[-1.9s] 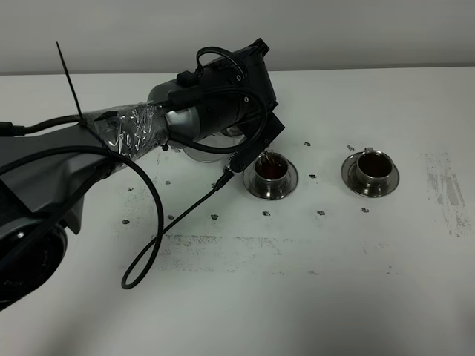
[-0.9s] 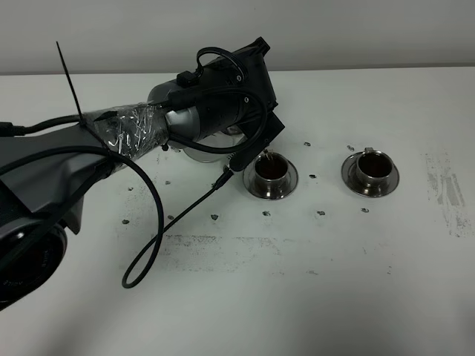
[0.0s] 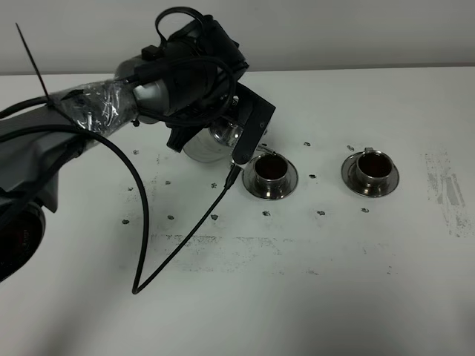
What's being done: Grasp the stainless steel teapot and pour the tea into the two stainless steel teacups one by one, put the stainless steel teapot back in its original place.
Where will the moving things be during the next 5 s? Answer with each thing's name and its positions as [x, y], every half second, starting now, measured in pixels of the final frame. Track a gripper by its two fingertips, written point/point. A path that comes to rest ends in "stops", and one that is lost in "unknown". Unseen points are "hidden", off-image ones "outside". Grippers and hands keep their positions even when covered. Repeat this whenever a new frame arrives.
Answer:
stainless steel teapot: [228, 121] [232, 130] [229, 162] [219, 188] [211, 199] [203, 138] [203, 111] [207, 119] [206, 124] stops
black robot gripper: [199, 122]/[203, 114] [199, 137]/[200, 128] [197, 179]/[195, 170] [190, 207]/[187, 199] [188, 221]/[183, 213] [183, 167]/[176, 162] [188, 136]/[180, 133] [193, 140]/[185, 136] [192, 144]/[184, 141] stops

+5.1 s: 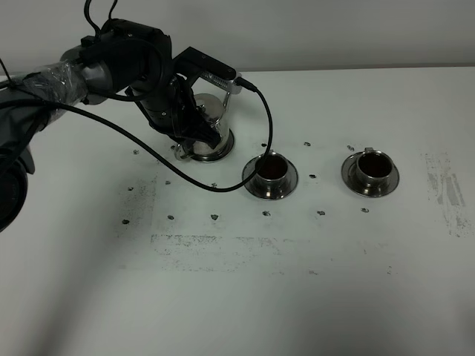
black robot gripper: [191, 146]/[183, 142] [192, 146]/[182, 142] [198, 147]/[174, 137] [186, 130]/[153, 116] [140, 79]/[106, 67] [95, 104]/[61, 91] outside outside outside outside outside

